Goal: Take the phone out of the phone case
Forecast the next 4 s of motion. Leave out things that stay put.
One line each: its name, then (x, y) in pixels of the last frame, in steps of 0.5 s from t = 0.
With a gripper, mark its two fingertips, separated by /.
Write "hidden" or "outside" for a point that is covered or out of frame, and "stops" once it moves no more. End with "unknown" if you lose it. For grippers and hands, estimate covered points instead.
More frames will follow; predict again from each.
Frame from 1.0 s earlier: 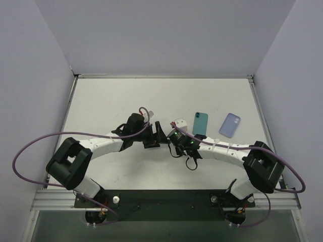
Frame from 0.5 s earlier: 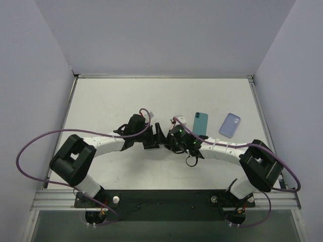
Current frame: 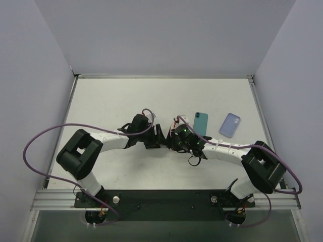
black phone: (169, 137) (171, 136) (171, 134) (162, 128) (148, 124) (147, 122) (150, 119) stops
pink phone case: (172, 136) (174, 135) (176, 133) (179, 131) (179, 129) (176, 123) stops
robot's left gripper: (160, 147)/(169, 144) (169, 143)/(170, 143) (172, 143)/(172, 143) (155, 135)/(155, 135) (145, 130)/(145, 130) (142, 131)/(142, 131) (143, 129)/(144, 129) (142, 128)/(152, 122) (132, 123)/(145, 117)
robot's right gripper: (170, 144)/(170, 144) (171, 144)/(172, 144) (177, 144)/(177, 144) (185, 139)/(186, 139) (185, 139)/(186, 139) (174, 127)/(179, 130) (185, 124)/(198, 130) (202, 134)/(217, 140) (204, 137)/(220, 143)

